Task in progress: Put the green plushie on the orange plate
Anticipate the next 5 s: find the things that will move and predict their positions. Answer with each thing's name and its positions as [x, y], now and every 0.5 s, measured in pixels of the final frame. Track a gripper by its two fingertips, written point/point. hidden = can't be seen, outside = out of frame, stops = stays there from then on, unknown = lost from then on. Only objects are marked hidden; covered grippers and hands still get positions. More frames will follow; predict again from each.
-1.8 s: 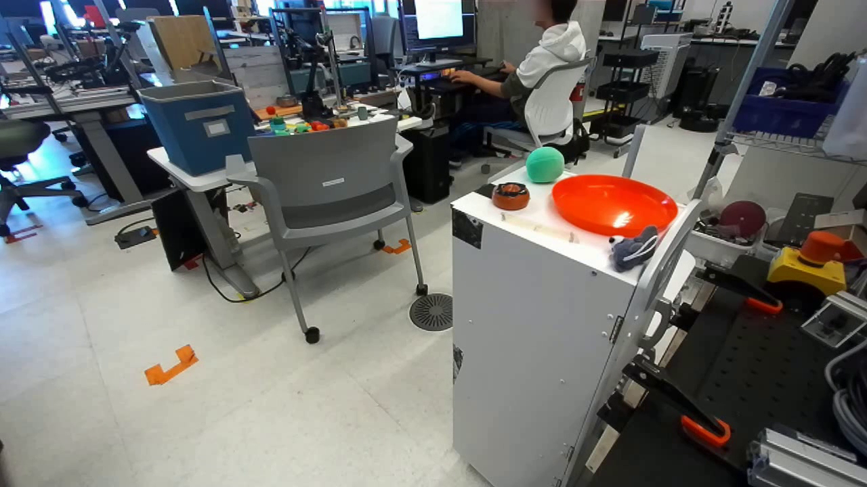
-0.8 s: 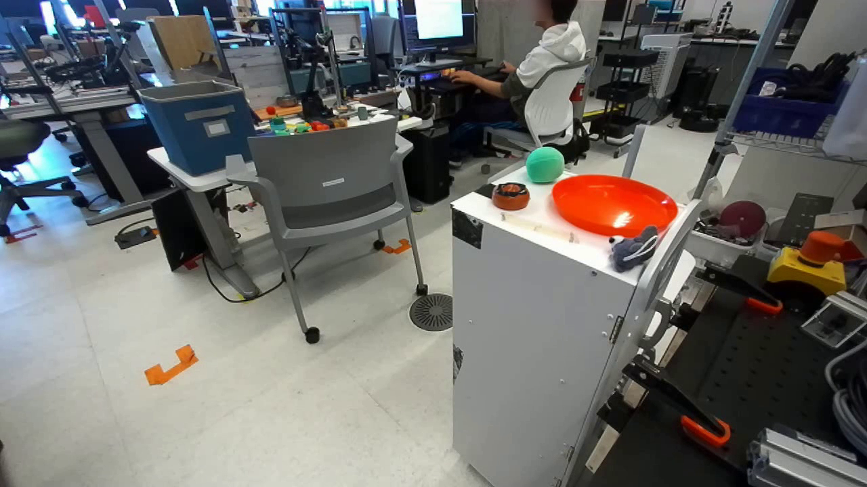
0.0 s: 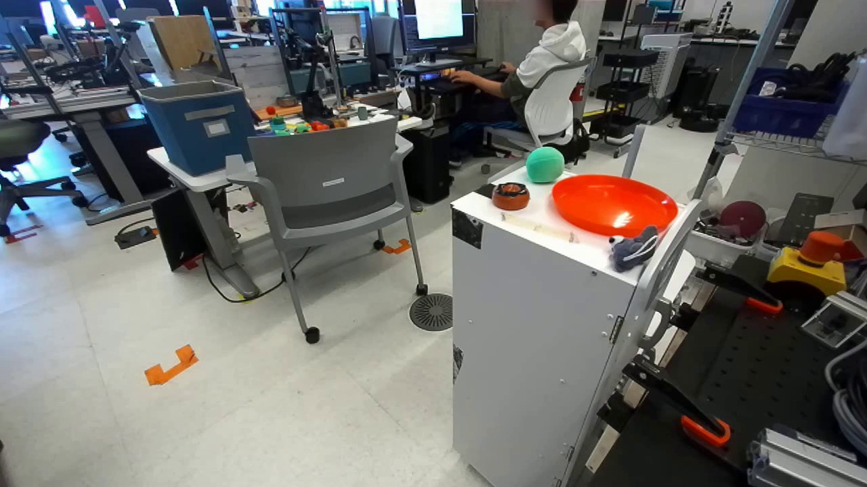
gripper: outside outside outside outside outside outside outside outside outside outside [570, 5]/[532, 8]

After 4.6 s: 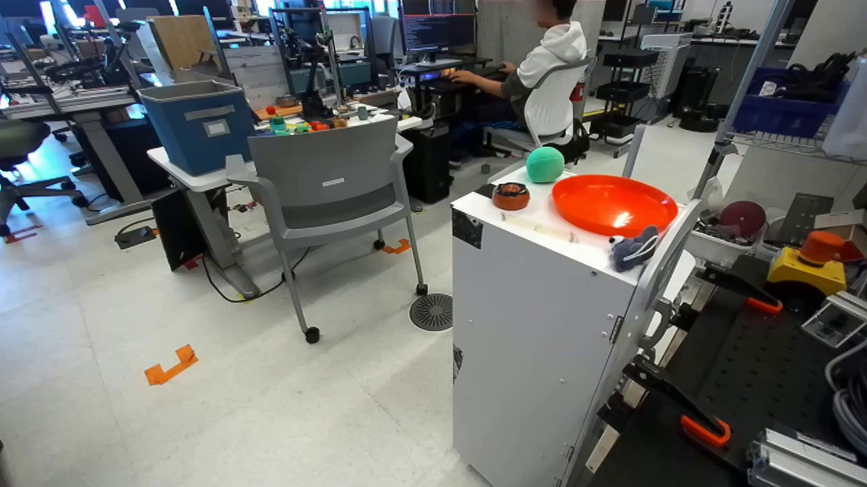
gripper: outside [570, 6]/[532, 9] [568, 13]/[531, 17] [567, 25]/[531, 30] [567, 38]/[532, 47] [566, 47]/[533, 59] [565, 51]/[533, 63] [566, 51]/[533, 63] [566, 51]/[533, 63] [561, 65]/[530, 79] [552, 78]/[522, 93]

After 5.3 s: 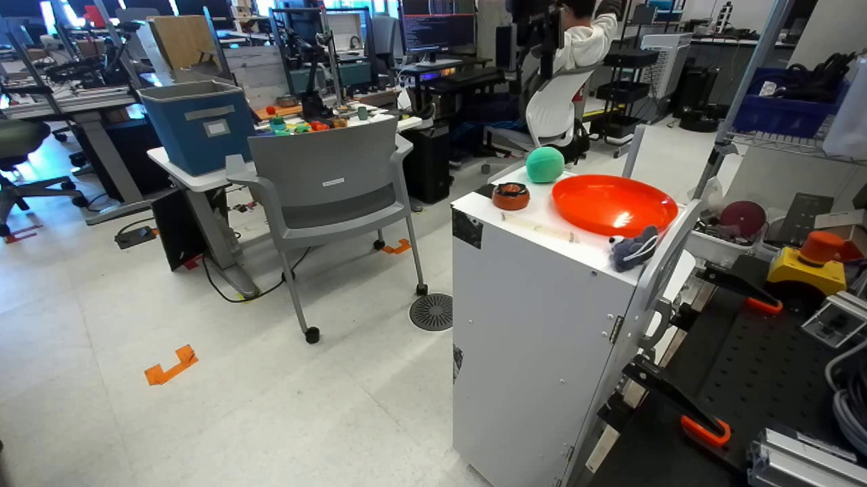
gripper: [546, 80]/[517, 95] [538, 97]/[514, 118] [532, 100]/[509, 122] [533, 101]/[507, 120] [534, 109]/[506, 124] [542, 117]/[513, 131] [547, 127]/[519, 141] [554, 130]/[525, 143] [560, 138]/[532, 151] stops

